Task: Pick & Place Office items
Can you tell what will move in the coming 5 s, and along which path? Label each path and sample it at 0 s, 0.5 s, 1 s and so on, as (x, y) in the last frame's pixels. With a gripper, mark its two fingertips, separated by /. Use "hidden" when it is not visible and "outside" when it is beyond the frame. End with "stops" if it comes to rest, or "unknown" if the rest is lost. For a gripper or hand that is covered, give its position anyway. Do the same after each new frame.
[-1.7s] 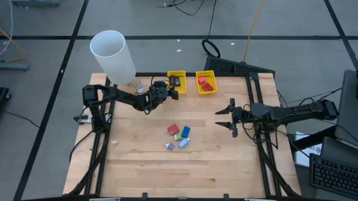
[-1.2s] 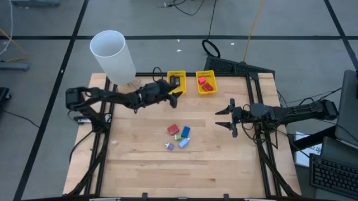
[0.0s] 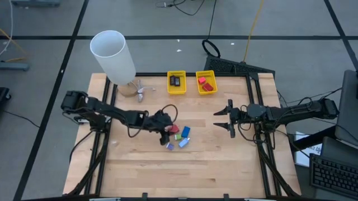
red charger: (173, 130) (174, 129) (175, 129) (176, 129) (179, 129) (175, 124) (178, 121) (181, 119) stops
robot's left gripper: (174, 124)/(176, 132) (170, 126)/(174, 133) (170, 125)/(173, 133) (171, 126)/(173, 134) (175, 128)/(176, 137) (173, 121)/(175, 129) (177, 117)/(179, 126) (179, 115)/(182, 124) stops
robot's right gripper: (214, 123)/(213, 115) (214, 123)/(213, 115) (214, 123)/(213, 115) (214, 123)/(213, 115) (214, 123)/(213, 115) (214, 123)/(213, 115) (213, 123)/(213, 115) (205, 123)/(205, 115) (197, 118)/(197, 109) (188, 121)/(187, 113) (184, 123)/(184, 115)

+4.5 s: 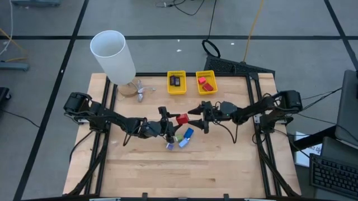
red charger: (182, 119) (182, 119) (182, 119) (182, 119) (183, 120) (190, 116) (203, 104) (212, 92) (212, 82) stops
robot's left gripper: (180, 115)/(183, 124) (180, 115)/(183, 124) (180, 115)/(182, 124) (180, 116)/(183, 125) (180, 119)/(182, 129) (163, 111)/(165, 122) (154, 106)/(156, 115) (146, 105)/(148, 112) stops
robot's right gripper: (188, 121)/(187, 113) (184, 123)/(184, 115) (185, 122)/(184, 118) (185, 122)/(184, 119) (185, 122)/(185, 119) (192, 121)/(191, 118) (207, 106)/(208, 103) (212, 97)/(214, 94) (213, 86)/(216, 84) (211, 83)/(214, 81) (211, 80)/(215, 78)

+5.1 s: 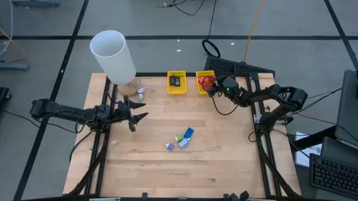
dark blue charger: (189, 133) (189, 133) (189, 133) (189, 133) (189, 133) (189, 133) (189, 133) (190, 133) (190, 133) (192, 132) (196, 127)
robot's right gripper: (211, 80)/(215, 78) (210, 81)/(214, 78) (201, 89)/(203, 85) (196, 113)/(196, 108) (197, 133)/(195, 128) (191, 137)/(189, 128) (189, 139)/(186, 130) (194, 140)/(191, 131) (193, 135)/(192, 128) (193, 134)/(192, 129) (200, 129)/(199, 123)

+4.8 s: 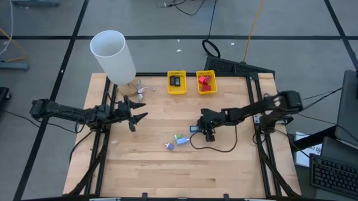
dark blue charger: (195, 129) (198, 124) (201, 120) (201, 117) (199, 114) (198, 113) (198, 113) (197, 114) (196, 114) (196, 114) (193, 112)
robot's left gripper: (146, 104)/(148, 113) (146, 103)/(147, 112) (145, 102)/(146, 109) (155, 106)/(157, 109) (182, 110)/(185, 116) (192, 110)/(196, 115) stops
robot's right gripper: (197, 131)/(196, 126) (204, 124)/(204, 119) (205, 123)/(204, 117) (201, 117)/(201, 111) (200, 115)/(201, 110) (199, 116)/(200, 110) (199, 115)/(200, 109) (198, 117)/(199, 111) stops

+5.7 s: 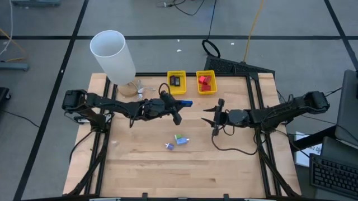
dark blue charger: (186, 103) (175, 95) (175, 89) (178, 84) (179, 84) stops
robot's left gripper: (185, 101)/(186, 103) (175, 94)/(176, 96) (174, 89)/(175, 90) (176, 82)/(178, 83) (177, 82)/(180, 83) (176, 82)/(180, 84) (186, 100)/(189, 106) (181, 136)/(180, 147) (182, 138)/(183, 147) (178, 134)/(179, 144) (176, 130)/(177, 140)
robot's right gripper: (201, 117)/(203, 110) (206, 121)/(206, 115) (208, 120)/(208, 113) (210, 118)/(209, 112) (210, 118)/(210, 112) (210, 119)/(210, 112) (210, 117)/(210, 111) stops

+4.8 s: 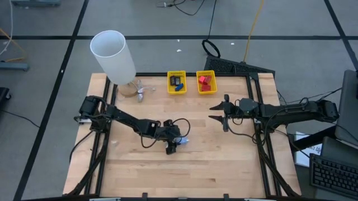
light blue charger: (181, 140) (176, 130) (175, 128) (175, 128) (175, 129) stops
robot's left gripper: (178, 134)/(179, 144) (169, 125)/(172, 134) (167, 121)/(170, 130) (169, 120)/(172, 129) (176, 121)/(177, 131) (176, 127)/(176, 137) (175, 130)/(175, 140) (175, 129)/(176, 139) (174, 129)/(175, 138) stops

